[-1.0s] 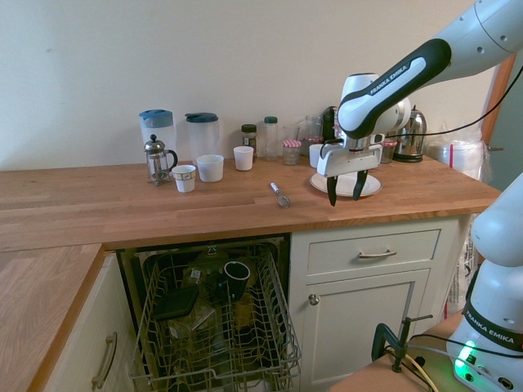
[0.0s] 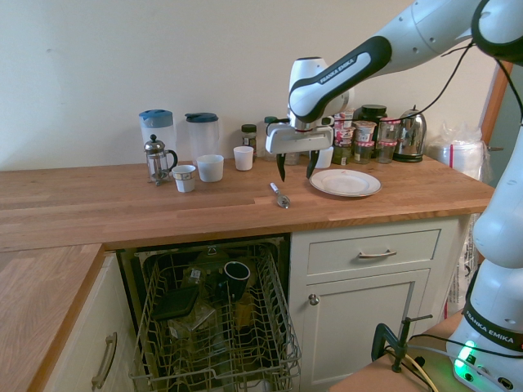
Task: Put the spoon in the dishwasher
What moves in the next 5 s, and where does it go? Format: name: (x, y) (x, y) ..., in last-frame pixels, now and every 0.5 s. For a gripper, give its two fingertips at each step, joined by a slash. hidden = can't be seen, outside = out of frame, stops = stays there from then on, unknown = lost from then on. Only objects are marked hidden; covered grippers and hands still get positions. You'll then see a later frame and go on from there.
metal spoon with white handle: (280, 196) (280, 196) (280, 196) (280, 196) (280, 197) (280, 197) (280, 198) (279, 201) (266, 240) (254, 279) (246, 314)
robot gripper: (284, 181)/(307, 179) (276, 187)/(299, 185) (268, 193)/(291, 190) (268, 196)/(287, 194) (274, 196)/(286, 195) (277, 197)/(284, 197) (278, 198)/(283, 198) (277, 202)/(280, 202) (264, 239)/(268, 239) (251, 277)/(256, 276) (242, 311)/(248, 311)

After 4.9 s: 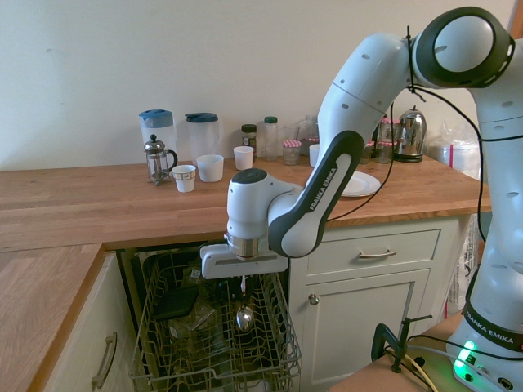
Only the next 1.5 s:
metal spoon with white handle: (244, 308) (249, 331) (250, 339) (247, 343)
robot gripper: (241, 305)/(247, 304) (246, 329)/(252, 328) (246, 337)/(252, 336) (244, 340)/(249, 339)

